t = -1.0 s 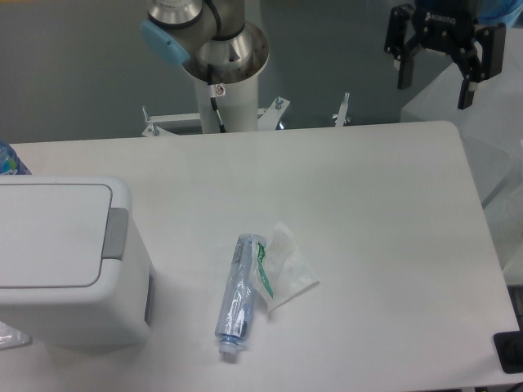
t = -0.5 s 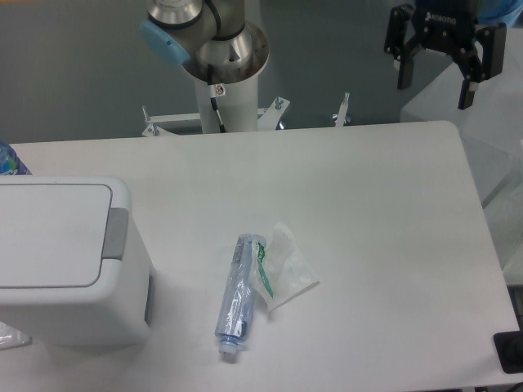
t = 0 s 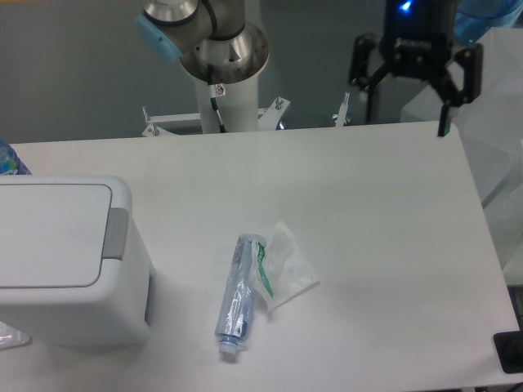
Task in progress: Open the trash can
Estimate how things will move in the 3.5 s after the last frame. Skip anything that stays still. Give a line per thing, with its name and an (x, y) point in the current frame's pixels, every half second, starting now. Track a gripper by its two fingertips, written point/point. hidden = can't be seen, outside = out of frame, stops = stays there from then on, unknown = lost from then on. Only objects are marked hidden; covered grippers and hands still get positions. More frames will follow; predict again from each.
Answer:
gripper: (428, 172)/(362, 154) (344, 209)/(273, 196) (226, 244)/(159, 229) (177, 267)/(112, 257) (173, 267)/(109, 258) (173, 269)/(110, 260) (173, 270)/(111, 261) (176, 276)/(109, 265)

